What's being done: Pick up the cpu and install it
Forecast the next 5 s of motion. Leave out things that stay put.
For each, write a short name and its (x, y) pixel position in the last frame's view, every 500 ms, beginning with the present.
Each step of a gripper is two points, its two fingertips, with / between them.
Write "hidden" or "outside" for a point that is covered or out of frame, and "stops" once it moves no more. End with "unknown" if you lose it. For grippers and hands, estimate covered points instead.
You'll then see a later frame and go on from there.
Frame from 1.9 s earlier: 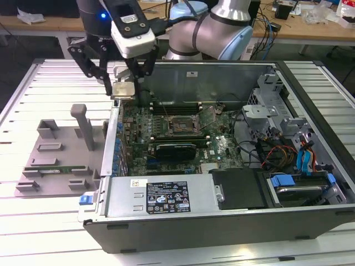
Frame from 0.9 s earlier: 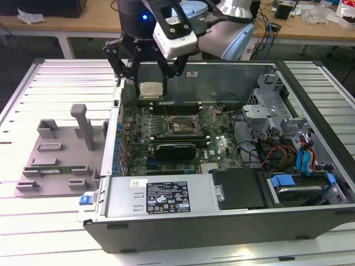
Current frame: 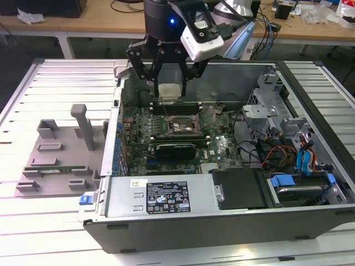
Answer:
square silver CPU: (170, 92) (172, 93) (175, 94) (179, 95) (184, 96) (186, 97) (187, 98) (192, 98) (197, 97) (203, 97) (203, 98)
gripper: (180, 105)/(158, 107) (183, 106)/(161, 107) (186, 107)/(164, 109) (189, 107)/(168, 108) (193, 108)/(173, 109) (195, 109)/(174, 110) (196, 110)/(176, 111) (202, 108)/(182, 109) (207, 108)/(188, 109) (211, 108)/(192, 109) (211, 108)/(192, 109)

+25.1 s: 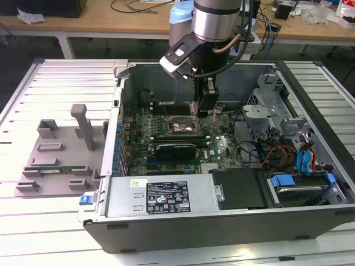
square silver CPU: (200, 109) (200, 109) (200, 110) (200, 111) (199, 112) (199, 112) (198, 113) stops

